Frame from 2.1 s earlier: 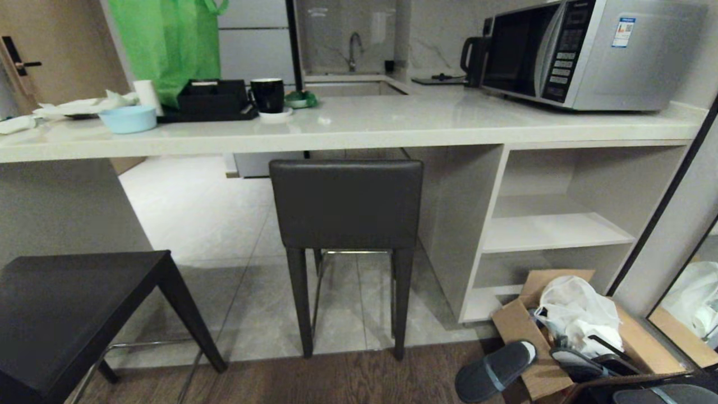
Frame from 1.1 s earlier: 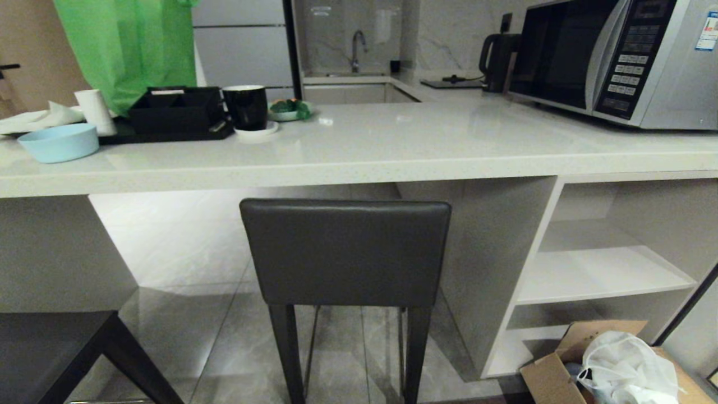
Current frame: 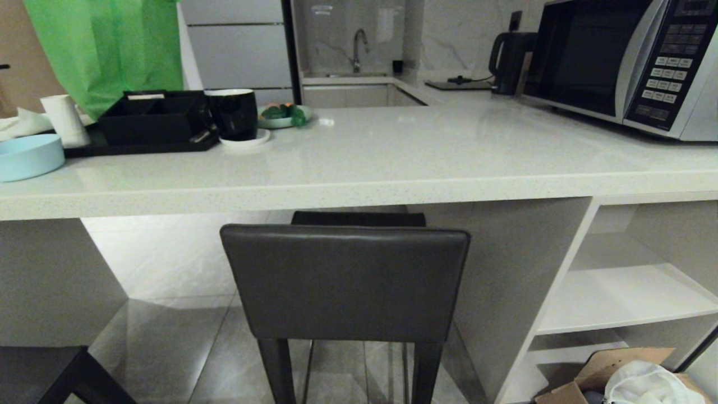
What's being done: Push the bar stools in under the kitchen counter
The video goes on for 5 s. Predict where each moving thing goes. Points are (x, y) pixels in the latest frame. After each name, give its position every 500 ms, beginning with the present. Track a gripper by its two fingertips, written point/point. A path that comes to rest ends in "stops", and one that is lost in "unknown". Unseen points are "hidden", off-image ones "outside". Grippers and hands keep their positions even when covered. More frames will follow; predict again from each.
robot's left gripper: outside outside outside (36, 328)/(38, 329) (154, 293)/(154, 293) (187, 315)/(188, 315) (197, 303)/(209, 309) (212, 284)/(229, 300) (220, 280)/(238, 300) (227, 257)/(246, 281) (247, 245)/(266, 274)
robot's right gripper: outside outside outside outside (596, 312)/(596, 311) (510, 304)/(510, 304) (474, 296)/(479, 286) (457, 305)/(468, 282) (454, 299)/(463, 270) (442, 275)/(452, 245) (419, 278)/(429, 246)

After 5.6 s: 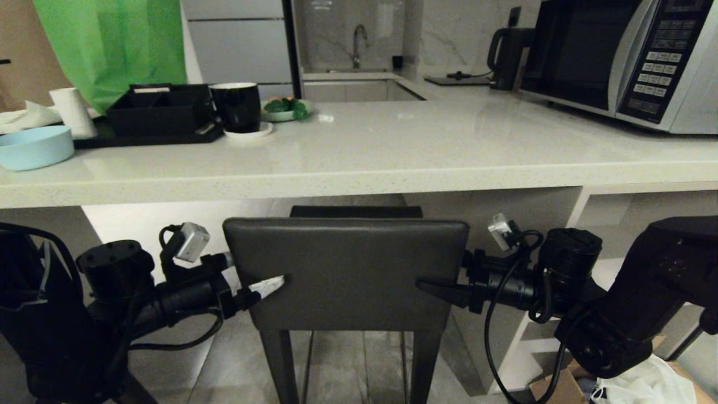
dark grey bar stool: (57, 365) (73, 346) (83, 332) (90, 320) (97, 310) stops
robot's left gripper: (265, 250)/(288, 279) (272, 251)/(297, 282) (271, 252)/(295, 284) (269, 252)/(294, 284) (269, 251)/(294, 283) (227, 262)/(250, 288) (162, 271)/(200, 285) (119, 240)/(170, 239) (123, 213)/(125, 213) (32, 237)/(35, 237) outside
robot's right gripper: (417, 279)/(427, 247) (415, 278)/(426, 245) (415, 277)/(426, 244) (415, 277)/(427, 244) (416, 277)/(428, 244) (458, 267)/(471, 242) (494, 256)/(519, 243) (544, 213)/(588, 212) (602, 198)/(604, 198) (717, 221)/outside outside

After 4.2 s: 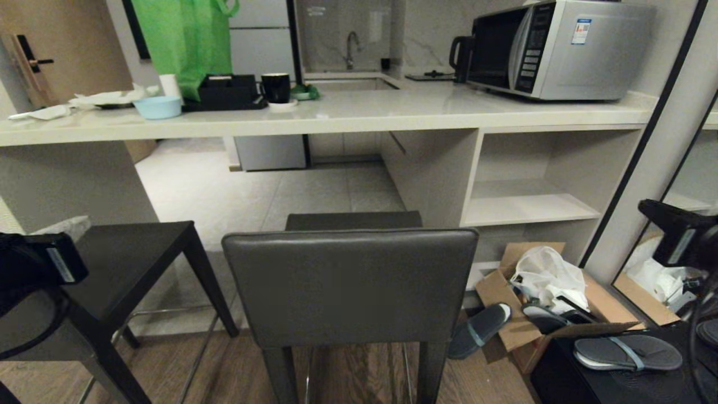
dark grey bar stool: (350, 307) (350, 307) (350, 307) (350, 307) (350, 307) (350, 307) (364, 307) (418, 305) (470, 303) (515, 301) (553, 300)
dark grey bar stool: (99, 307) (99, 307) (99, 307) (99, 307) (99, 307) (98, 309) (100, 310) (115, 311) (131, 312) (155, 314) (189, 315)
robot's left gripper: (94, 212)/(97, 212) outside outside outside stops
robot's right gripper: (639, 198)/(640, 198) outside outside outside stops

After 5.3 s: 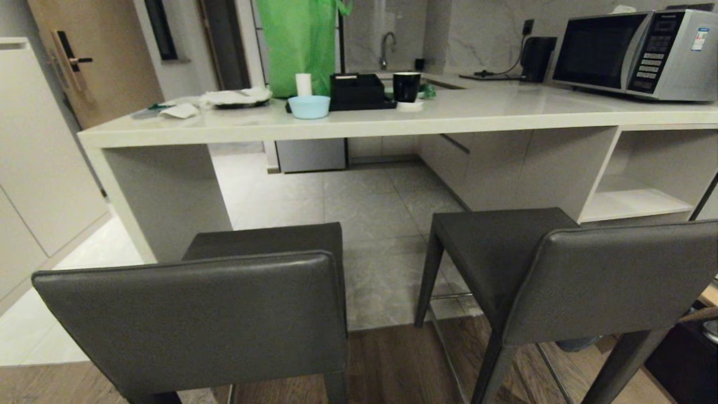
dark grey bar stool: (570, 300) (587, 299) (592, 298) (596, 298) stops
dark grey bar stool: (211, 316) (270, 316) (289, 316) (306, 316) (321, 316) stops
robot's left gripper: outside outside outside outside outside (86, 344)/(89, 344) (182, 286)/(184, 286) (197, 279)/(199, 279) (201, 288)/(202, 288) (205, 286)/(206, 286) (207, 291)/(208, 291)
robot's right gripper: outside outside outside outside outside (656, 306)/(658, 306) (543, 262)/(544, 262) (493, 240)/(494, 240) (455, 248)/(456, 248) (444, 254)/(445, 253) (437, 257)/(438, 256)

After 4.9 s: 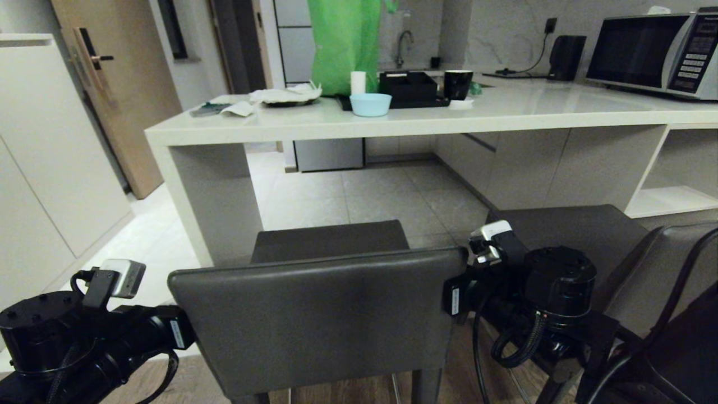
dark grey bar stool: (599, 297) (609, 308) (616, 318) (613, 313) (602, 300) (596, 292) stops
dark grey bar stool: (322, 314) (317, 317) (316, 311) (317, 312) (317, 308) (317, 305) (317, 304) (316, 296) (319, 295) (322, 291) (319, 288)
robot's left gripper: (207, 289)/(208, 289) (206, 292)/(208, 292) (205, 295)/(207, 295) (203, 295)/(205, 296) (205, 295)/(206, 295) (206, 296)/(208, 296) (220, 290)/(221, 290) (237, 299)/(239, 299) (238, 286)/(240, 286) (243, 260)/(244, 260) (241, 265)/(243, 265)
robot's right gripper: (438, 256)/(438, 255) (435, 257)/(436, 257) (434, 267)/(435, 267) (431, 268)/(432, 268) (431, 268)/(432, 268) (433, 272)/(433, 271) (423, 262)/(424, 262) (404, 241)/(405, 241) (405, 250)/(406, 250) (403, 249)/(404, 249) (403, 241)/(404, 240)

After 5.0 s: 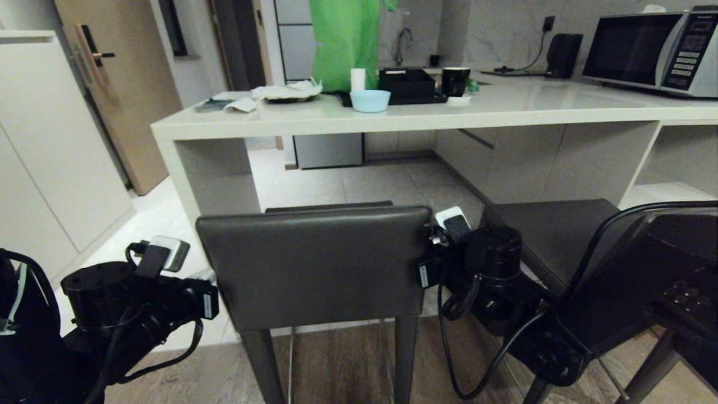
dark grey bar stool: (596, 292) (596, 293) (608, 306) (618, 318) (626, 329) stops
robot's left gripper: (241, 265)/(243, 265) (241, 263)/(243, 263) (240, 262)/(241, 263) (240, 261)/(242, 261) (244, 259)/(245, 259) (235, 254)/(237, 254) (178, 258)/(180, 258) (164, 250)/(165, 250) (102, 225)/(104, 225) outside outside
robot's right gripper: (403, 241)/(404, 240) (405, 237)/(405, 237) (402, 239)/(403, 239) (402, 239)/(403, 238) (402, 240)/(403, 239) (405, 241)/(405, 240) (447, 229)/(448, 229) (475, 214)/(476, 213) (644, 159)/(646, 159) outside outside

